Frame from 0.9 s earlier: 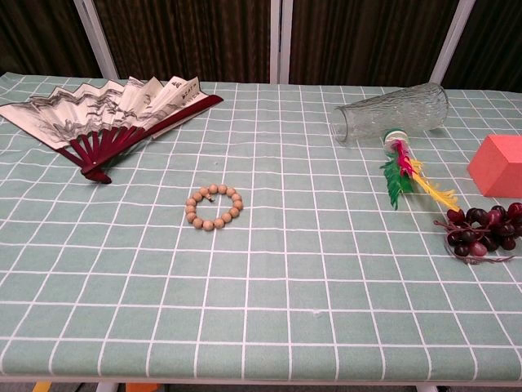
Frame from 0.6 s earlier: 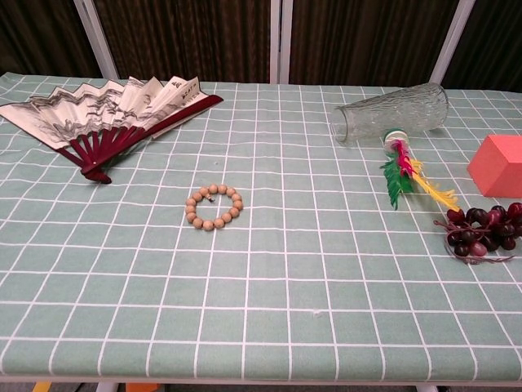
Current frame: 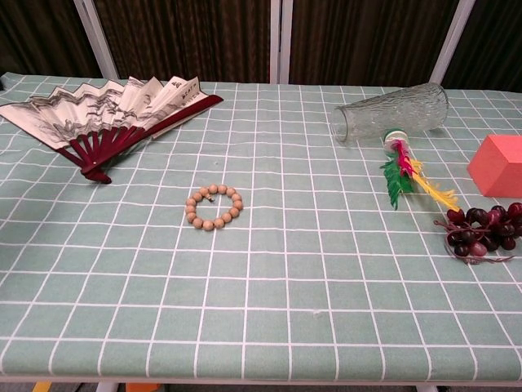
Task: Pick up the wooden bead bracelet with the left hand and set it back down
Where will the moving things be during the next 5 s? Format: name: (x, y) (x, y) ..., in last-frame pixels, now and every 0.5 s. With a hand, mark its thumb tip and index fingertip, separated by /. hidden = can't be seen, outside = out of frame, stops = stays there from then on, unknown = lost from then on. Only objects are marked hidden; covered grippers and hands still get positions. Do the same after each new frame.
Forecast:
wooden bead bracelet: (214, 207) (214, 207) (214, 207) (214, 207) (216, 207) (211, 205) (211, 194) (212, 147) (206, 113) (192, 114) (187, 115)
left robot hand: outside (128, 201)/(167, 168) (173, 220)/(206, 195) (184, 225)/(206, 205) (195, 226)/(207, 214) (197, 226)/(204, 216) (204, 197)/(204, 188) (200, 132)/(198, 121) (178, 61)/(196, 91) (180, 60)/(185, 95) (184, 78)/(179, 98)

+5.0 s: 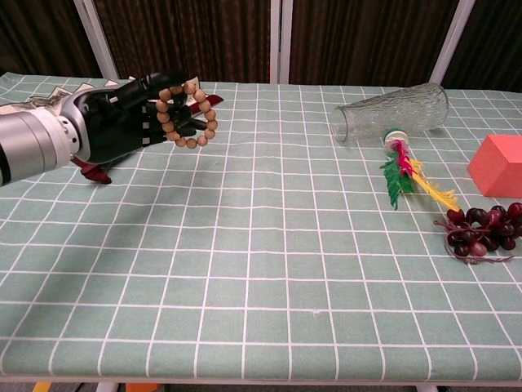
wooden bead bracelet: (187, 115) (183, 118) (187, 116) (193, 114) (195, 110) (194, 110) (194, 113) (196, 114) (204, 117) (207, 114) (200, 106)
left robot hand: (184, 78)/(179, 98) (185, 85)/(175, 100) (170, 78)/(177, 98) (165, 80)/(187, 97) (171, 67)/(194, 96) (177, 67)/(191, 96) (179, 75)/(190, 98) (184, 84)/(193, 99) (187, 94)/(196, 101) (178, 87)/(217, 100) (171, 59)/(213, 95)

